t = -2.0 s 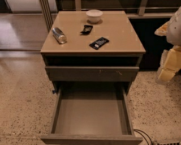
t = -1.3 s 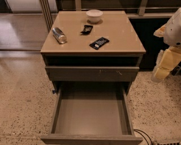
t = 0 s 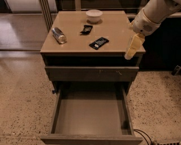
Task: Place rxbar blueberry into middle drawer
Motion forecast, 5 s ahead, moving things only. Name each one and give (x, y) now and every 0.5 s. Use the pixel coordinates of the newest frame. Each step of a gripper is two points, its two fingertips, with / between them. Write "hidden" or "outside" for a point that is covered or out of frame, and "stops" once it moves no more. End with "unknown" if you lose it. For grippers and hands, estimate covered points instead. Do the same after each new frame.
robot gripper with yellow fingers: (127, 58)/(129, 26) (126, 57)/(127, 26) (124, 56)/(124, 26) (118, 51)/(116, 24) (110, 47)/(108, 22) (105, 48)/(103, 24) (100, 50)/(98, 27) (100, 50)/(99, 27) (99, 53)/(100, 32) (98, 53)/(98, 36) (98, 52)/(98, 34)

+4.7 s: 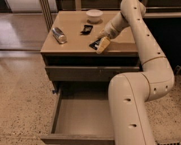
dark blue rxbar blueberry: (99, 44) (99, 44) (99, 44) (99, 43) (99, 42) (100, 41) (100, 41) (97, 39) (92, 35) (89, 34) (88, 38)
robot gripper with yellow fingers: (98, 52)/(97, 37) (98, 51)/(99, 32) (98, 50)/(100, 27) (98, 49)/(99, 29) (96, 46)/(96, 35) (96, 42)/(95, 38) (95, 41)/(95, 37) (93, 38)/(92, 35) (90, 32)/(89, 30) (88, 29)/(87, 27) (88, 32)/(87, 30)

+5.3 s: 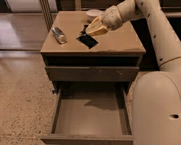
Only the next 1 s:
dark blue rxbar blueberry: (87, 41) (85, 103) (79, 122)
robot gripper with yellow fingers: (87, 34)/(86, 31) (91, 35)/(90, 32) (93, 40)/(92, 38)

